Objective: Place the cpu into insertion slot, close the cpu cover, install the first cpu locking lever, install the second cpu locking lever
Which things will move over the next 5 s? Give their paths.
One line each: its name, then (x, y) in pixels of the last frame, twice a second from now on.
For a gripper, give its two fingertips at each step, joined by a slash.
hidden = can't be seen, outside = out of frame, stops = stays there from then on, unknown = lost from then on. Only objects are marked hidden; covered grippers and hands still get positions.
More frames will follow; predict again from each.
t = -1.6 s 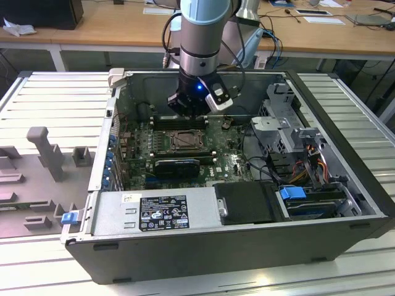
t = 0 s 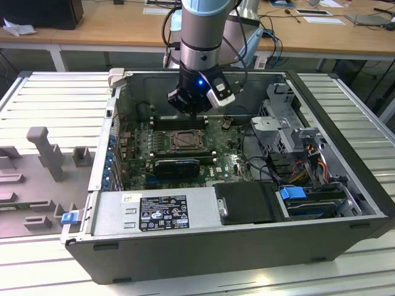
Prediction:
gripper: (192, 122)/(192, 122) (193, 119)/(193, 119) (193, 123)/(193, 123) (194, 127)/(194, 127) (195, 133)/(194, 133) (195, 137)/(195, 137) (195, 141)/(195, 141) (192, 143)/(192, 143) (182, 143)/(182, 143) (179, 144)/(178, 144) (178, 143)/(178, 143)

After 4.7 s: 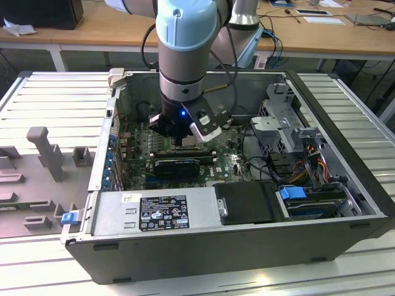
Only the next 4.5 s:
gripper: (178, 144)/(178, 144) (178, 143)/(178, 143) (177, 144)/(177, 144) (177, 145)/(177, 145) (175, 145)/(175, 145) (173, 147)/(173, 147) (171, 150)/(171, 150) stops

